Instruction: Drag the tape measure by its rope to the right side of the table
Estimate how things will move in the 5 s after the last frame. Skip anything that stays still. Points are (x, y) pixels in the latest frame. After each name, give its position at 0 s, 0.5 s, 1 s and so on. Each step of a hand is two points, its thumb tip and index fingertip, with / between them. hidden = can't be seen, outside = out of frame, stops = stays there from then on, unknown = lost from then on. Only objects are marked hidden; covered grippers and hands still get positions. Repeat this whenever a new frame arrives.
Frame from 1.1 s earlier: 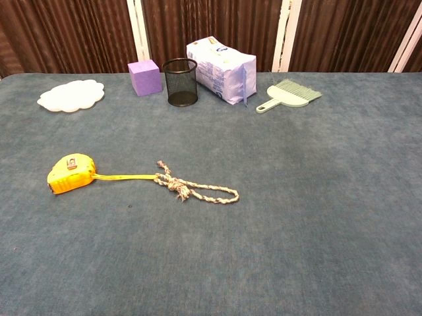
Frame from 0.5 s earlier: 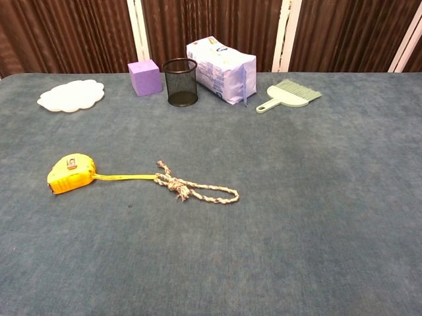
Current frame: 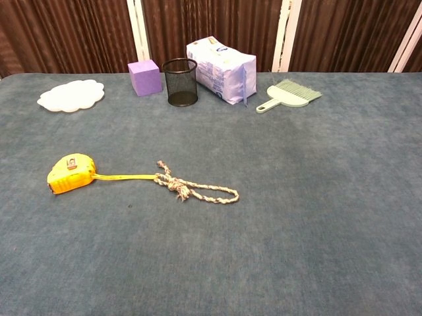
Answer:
yellow tape measure: (72, 174) (72, 174) (72, 174) (72, 174) (72, 174) (72, 174) (72, 174) (72, 174) (95, 177) (154, 180) (233, 182)
knotted braided rope loop: (193, 188) (193, 188) (193, 188) (193, 188) (193, 188) (193, 188) (194, 188) (197, 189) (222, 188) (286, 180) (367, 169)
five-fingered robot hand: outside (372, 172)/(331, 103) (279, 187)/(246, 142) (247, 196)/(226, 169) (238, 203)/(224, 188) (236, 206)/(226, 195) (235, 208)/(230, 199) (239, 206)/(237, 199) (270, 201)/(269, 195) (336, 185)/(336, 178) (421, 167)/(420, 160)

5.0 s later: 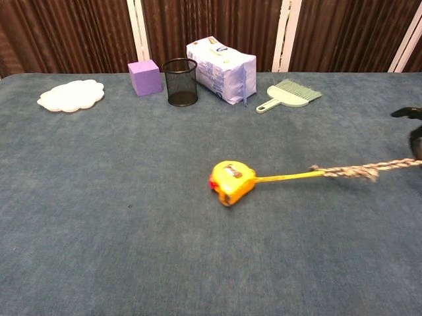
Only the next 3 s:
yellow tape measure: (233, 182) (313, 184) (337, 186) stops
knotted braided rope loop: (367, 169) (414, 176) stops
robot's right hand: (414, 142) outside outside outside outside outside outside

